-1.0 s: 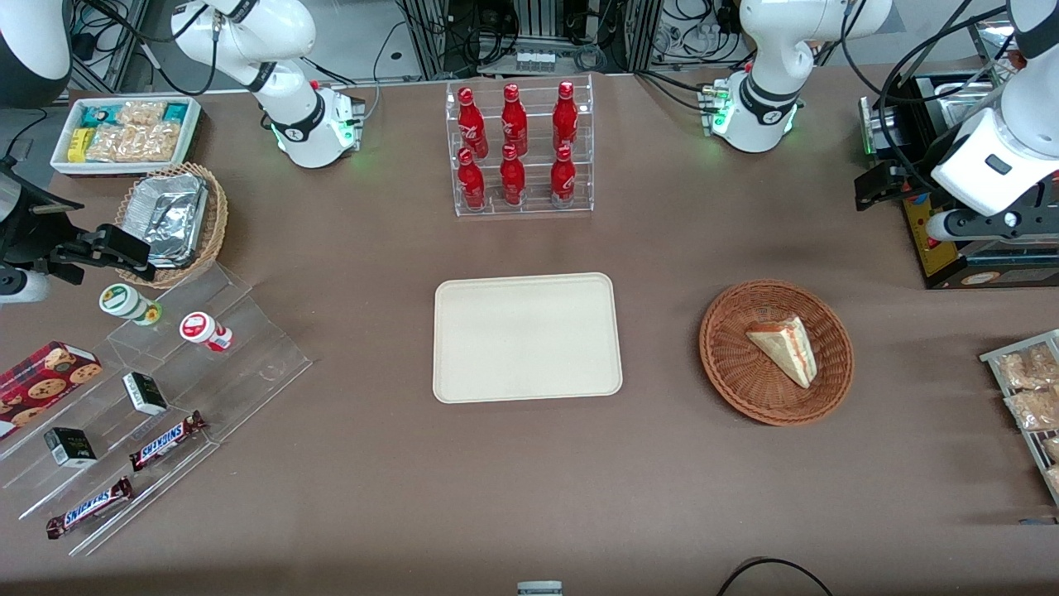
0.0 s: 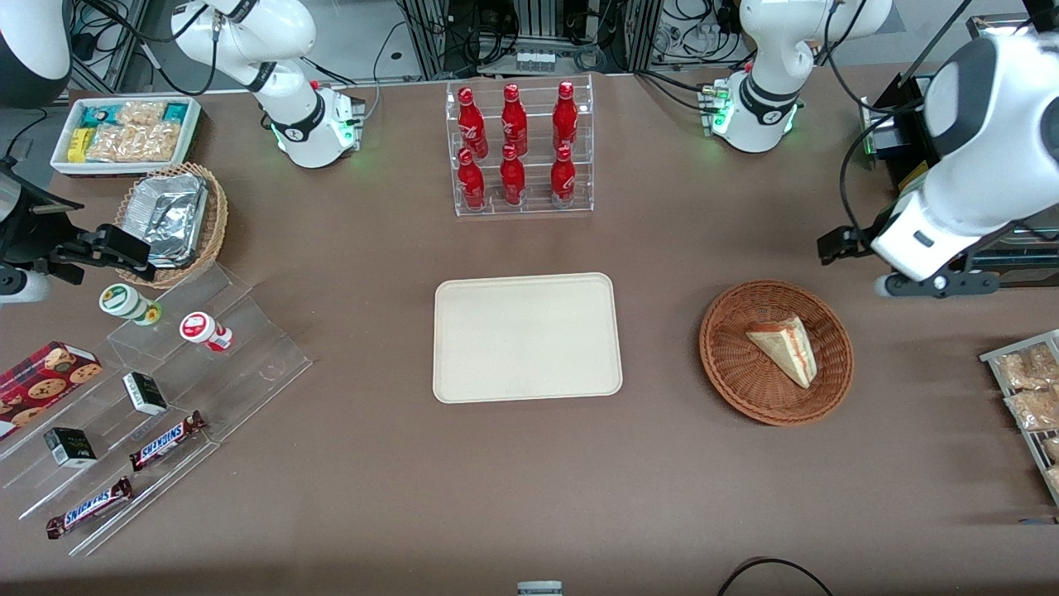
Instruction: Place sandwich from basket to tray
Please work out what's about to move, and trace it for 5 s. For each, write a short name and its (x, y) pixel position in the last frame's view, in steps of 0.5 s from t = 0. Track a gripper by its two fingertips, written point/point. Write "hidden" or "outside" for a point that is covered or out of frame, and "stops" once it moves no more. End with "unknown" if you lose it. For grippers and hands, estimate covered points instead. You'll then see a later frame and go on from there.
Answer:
triangular sandwich: (788, 348) (788, 348) (788, 348) (788, 348) (788, 348) (788, 347) (789, 345) (769, 336) (697, 340) (609, 343) (555, 339)
gripper: (825, 260)/(885, 258) (794, 292)/(847, 291) (783, 314)/(830, 304) (782, 339)/(815, 310) (777, 346)/(807, 316) (770, 351)/(799, 322) (780, 336)/(791, 325) (774, 321)/(780, 317) (688, 322)/(696, 320) (604, 323)/(612, 321) (542, 319)/(549, 318)

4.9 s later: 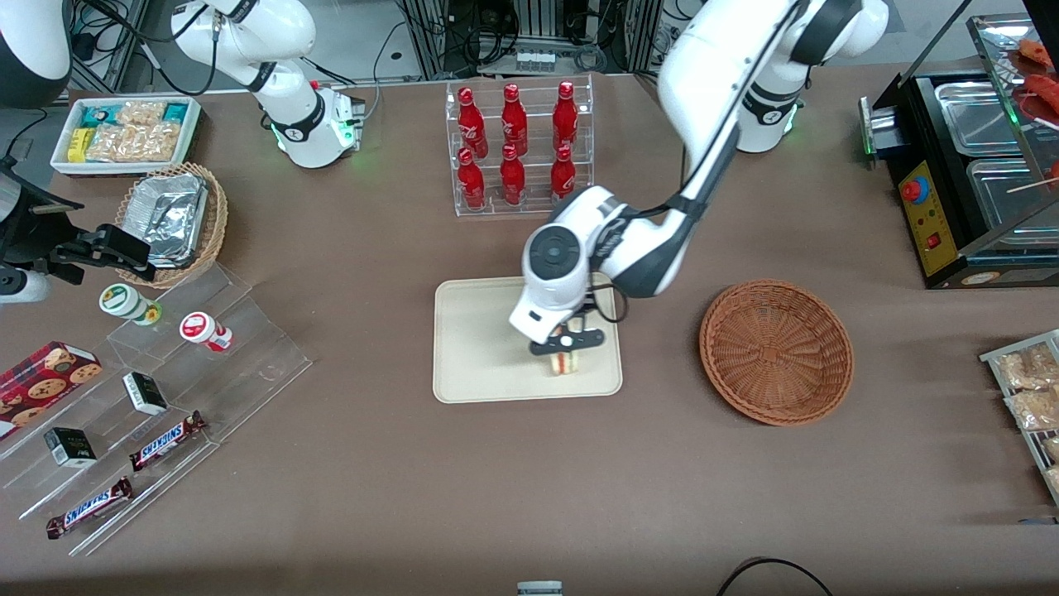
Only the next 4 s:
triangular sandwich: (563, 339) (535, 338) stops
gripper: (557, 321)/(565, 319) (528, 320)/(536, 318) (525, 324)/(540, 320) (504, 325)/(548, 314) (507, 313)/(556, 301) (575, 331)/(627, 320) (669, 337)/(724, 330) (755, 306)/(813, 304) (840, 254)/(902, 253)

